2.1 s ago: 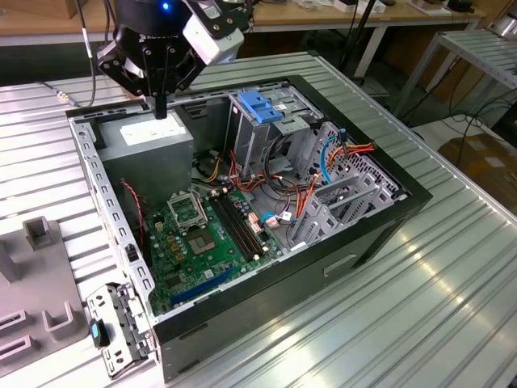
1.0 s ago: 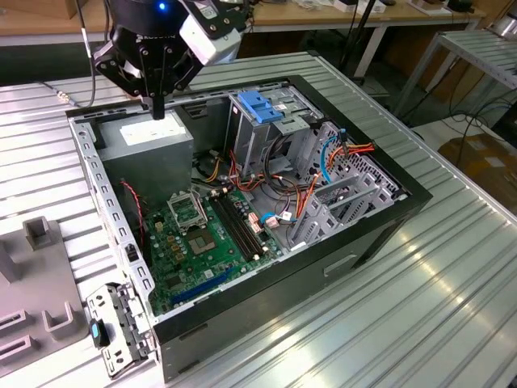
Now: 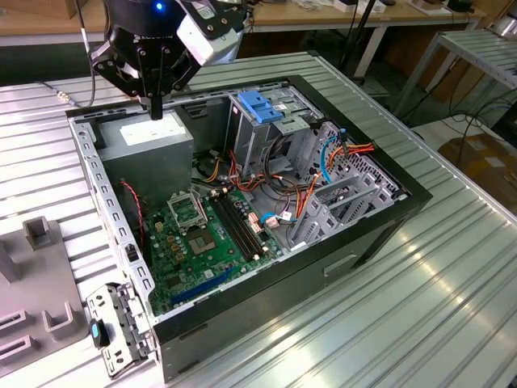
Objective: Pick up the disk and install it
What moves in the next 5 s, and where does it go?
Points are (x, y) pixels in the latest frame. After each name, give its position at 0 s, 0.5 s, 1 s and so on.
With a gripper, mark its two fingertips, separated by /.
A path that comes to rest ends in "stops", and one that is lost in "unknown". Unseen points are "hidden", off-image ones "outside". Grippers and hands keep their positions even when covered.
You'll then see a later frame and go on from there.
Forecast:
gripper: (160, 118)/(159, 118) (159, 118)/(158, 118) (158, 118)/(157, 119) (157, 119)/(156, 119) (156, 119)/(155, 119) (155, 119)/(154, 119) (154, 119)/(153, 119) (152, 120)/(152, 120) stops

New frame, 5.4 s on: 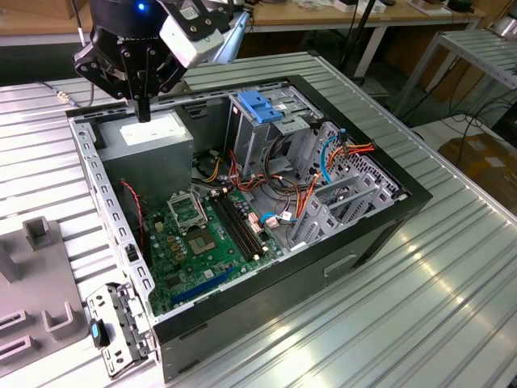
gripper: (148, 120)/(147, 121) (147, 121)/(146, 121) (145, 121)/(145, 121) (144, 121)/(143, 121) (143, 122)/(142, 122) (141, 122)/(141, 122) (140, 122)/(139, 122) (139, 122)/(138, 122) (137, 123)/(137, 123) stops

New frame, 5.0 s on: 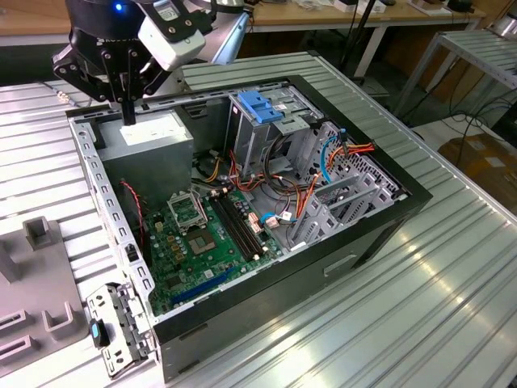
gripper: (133, 123)/(133, 124) (132, 124)/(131, 124) (130, 124)/(130, 124) (128, 125)/(128, 125) (127, 125)/(126, 125) (125, 125)/(124, 125) (123, 126)/(122, 126) (121, 126)/(120, 126) (119, 126)/(118, 127) (116, 127)/(115, 127) (114, 128)/(113, 128)

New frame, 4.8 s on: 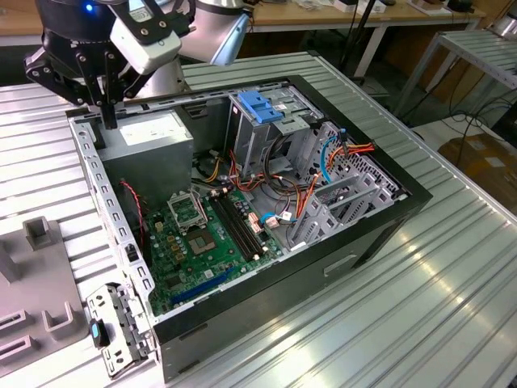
gripper: (115, 127)/(114, 127) (112, 128)/(112, 128) (110, 128)/(110, 128) (108, 129)/(108, 129) (106, 129)/(106, 129) (104, 130)/(103, 130) (101, 130)/(100, 130) (98, 131)/(98, 131) (96, 131)/(95, 131) (93, 132)/(92, 132) (86, 133)/(85, 133)

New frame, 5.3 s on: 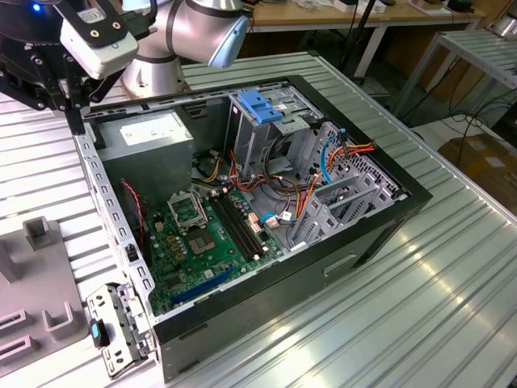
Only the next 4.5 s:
gripper: (83, 133)/(82, 133) (76, 134)/(75, 134) (68, 135)/(67, 135) (59, 136)/(59, 136) (50, 137)/(49, 137) (40, 138)/(40, 139) (29, 140)/(28, 140) (15, 142)/(14, 142) outside outside

